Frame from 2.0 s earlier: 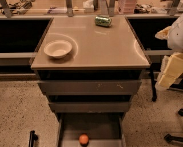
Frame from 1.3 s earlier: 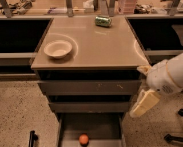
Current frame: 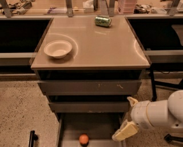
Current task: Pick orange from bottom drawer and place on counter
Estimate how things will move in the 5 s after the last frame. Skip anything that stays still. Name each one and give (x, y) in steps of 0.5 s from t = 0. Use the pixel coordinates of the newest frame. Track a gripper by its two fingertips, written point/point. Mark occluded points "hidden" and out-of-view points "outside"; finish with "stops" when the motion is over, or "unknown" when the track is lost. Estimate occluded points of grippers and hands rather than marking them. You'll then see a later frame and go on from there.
white robot gripper with yellow fingers: (128, 98)/(114, 138) (128, 101)/(111, 137) (128, 105)/(108, 136) (124, 107)/(104, 134) (123, 110)/(103, 136) (121, 112)/(100, 137) (113, 115)/(94, 138) (108, 116)/(90, 139) (106, 115)/(91, 141) (103, 117)/(90, 143) (100, 119)/(88, 144)

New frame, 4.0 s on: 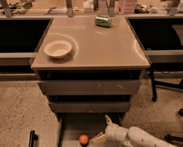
white robot gripper with yellow fingers: (106, 115)/(91, 141) (103, 117)/(90, 143) (100, 119)/(88, 144) (97, 121)/(86, 145) (96, 122)/(84, 145) (93, 123)/(81, 144) (91, 122)/(78, 143) (89, 122)/(76, 143) (90, 122)/(76, 143) (90, 123)/(76, 144) (91, 125)/(76, 145)

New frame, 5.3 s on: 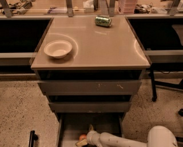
orange: (84, 139) (84, 139) (84, 139) (84, 138) (85, 137) (85, 136) (85, 136) (92, 129) (96, 127) (98, 126) (98, 125)
white robot gripper with yellow fingers: (91, 125)/(76, 145) (91, 125)/(76, 145) (92, 126)/(76, 145) (91, 127)/(77, 144) (89, 129)/(78, 141) (87, 130)/(79, 139) (86, 130)/(79, 140) (92, 123)/(87, 134) (96, 121)/(92, 132) (97, 120)/(93, 132) (96, 119)/(93, 131)

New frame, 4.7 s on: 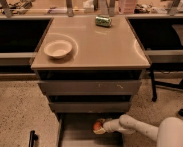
orange: (98, 126) (97, 124) (97, 125) (97, 126) (98, 128) (99, 131) (99, 134) (100, 130) (104, 120) (111, 106) (114, 101)
white robot gripper with yellow fingers: (97, 120)/(93, 131) (95, 118)/(93, 130) (95, 118)/(93, 132) (94, 118)/(94, 134) (94, 120)/(94, 137) (94, 123)/(95, 141) (94, 125)/(97, 146) (95, 121)/(98, 142) (98, 110)/(101, 131) (104, 96)/(107, 118) (107, 91)/(110, 113)

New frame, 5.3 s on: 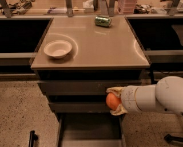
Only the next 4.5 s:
orange: (115, 101) (117, 88) (120, 76) (119, 64) (114, 53) (109, 47) (105, 43) (102, 44) stops
white robot gripper with yellow fingers: (107, 90)/(111, 113) (110, 77)/(112, 100) (113, 64)/(114, 86) (114, 52)/(114, 74) (109, 42)/(109, 64) (104, 35)/(104, 57) (100, 33)/(101, 54) (97, 34)/(98, 54) stops

